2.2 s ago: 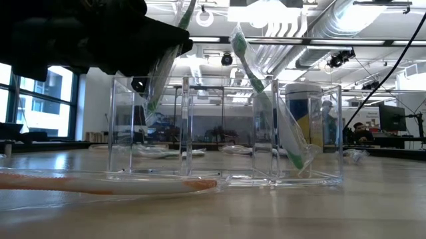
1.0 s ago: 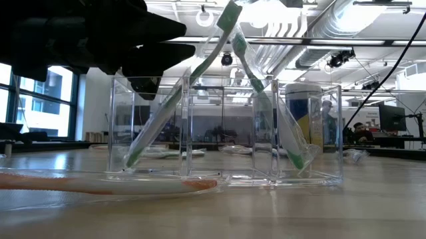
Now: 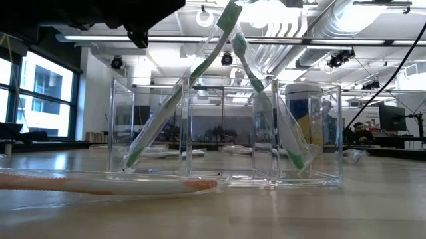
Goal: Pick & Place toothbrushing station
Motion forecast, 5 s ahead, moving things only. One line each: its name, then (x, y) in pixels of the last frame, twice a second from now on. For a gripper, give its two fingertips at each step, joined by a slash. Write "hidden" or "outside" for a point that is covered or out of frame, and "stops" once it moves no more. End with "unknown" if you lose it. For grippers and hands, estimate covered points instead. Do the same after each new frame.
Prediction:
robot's left gripper: (183, 2)/outside (183, 3)/outside outside outside (178, 1)/outside (178, 2)/outside (178, 7)/outside stops

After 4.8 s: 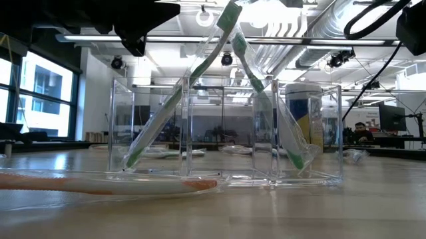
wrapped green toothbrush: (182, 88) (182, 88) (182, 88) (182, 88) (182, 88) (187, 90) (197, 97) (215, 104) (218, 105) stops
wrapped green toothbrush: (271, 104) (271, 104) (271, 104) (271, 104) (271, 104) (276, 104) (289, 105) (305, 107) stops
clear acrylic organizer: (226, 131) (226, 131) (226, 131) (226, 131) (226, 131) (232, 131) (248, 131) (272, 132) stops
small teal mouthwash bottle: hidden hidden (393, 21) (310, 3) (278, 19) (260, 41) (263, 72) (276, 90) (270, 116) (272, 124) (272, 124)
robot's left gripper: (177, 9)/outside (177, 9)/outside outside outside outside outside outside outside (138, 1)/outside (137, 5)/outside (137, 6)/outside
robot's right gripper: outside outside outside/(399, 9) outside outside/(281, 4) (271, 14)/(258, 22) (272, 53)/(260, 60) (289, 78)/(279, 82) (287, 80)/(275, 85) (282, 81)/(277, 83) (315, 22)/(309, 27)

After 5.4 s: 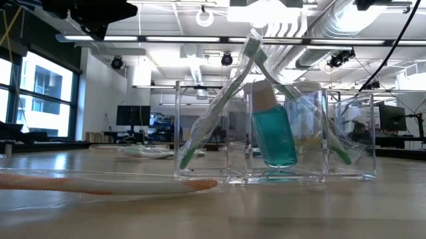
robot's left gripper: (135, 10)/outside (135, 12)/outside (132, 13)/outside (132, 13)/outside (132, 14)/outside (131, 16)/(121, 1) stops
robot's right gripper: (366, 10)/(363, 14) outside/(394, 8) outside outside outside outside outside outside outside outside (333, 2)/(329, 18)

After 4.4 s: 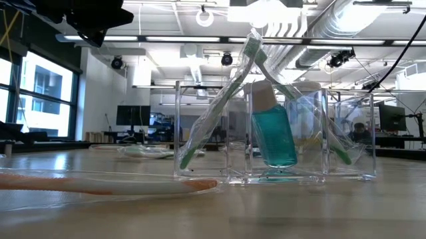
small teal mouthwash bottle: (272, 124) (272, 124) (272, 124) (272, 124) (272, 124) (272, 123) (271, 123) (269, 122) (267, 121) stops
small teal mouthwash bottle: hidden (325, 11) (309, 32) (294, 53) (286, 65) (283, 73) (279, 80) (275, 92) (271, 108) (266, 123) (265, 126)
robot's left gripper: (131, 17)/(121, 3) (131, 17)/(121, 3) (130, 21)/(120, 8) (128, 29)/(118, 17) (128, 30)/(117, 18) (127, 31)/(117, 20) (126, 35)/(116, 24) stops
robot's right gripper: outside outside/(339, 10) (304, 34)/(304, 44) (293, 42)/(294, 52) (297, 71)/(298, 79) (288, 72)/(292, 84) (271, 60)/(277, 77) (271, 60)/(274, 73) (269, 61)/(273, 74) (270, 54)/(275, 74) (269, 39)/(274, 63)

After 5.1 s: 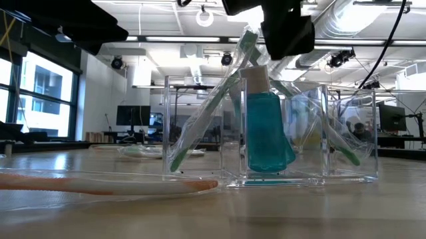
robot's left gripper: (126, 35)/(115, 24) (126, 30)/(115, 18) outside outside outside outside outside outside outside outside outside
robot's right gripper: (272, 30)/(277, 56) outside outside outside outside outside outside outside outside outside outside

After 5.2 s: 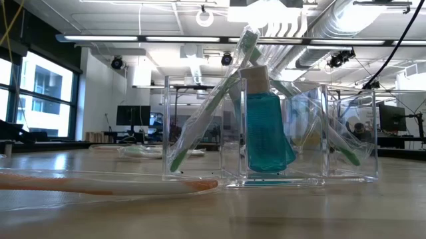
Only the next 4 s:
robot's left gripper: outside outside outside outside outside outside outside outside (280, 0)/(264, 3)

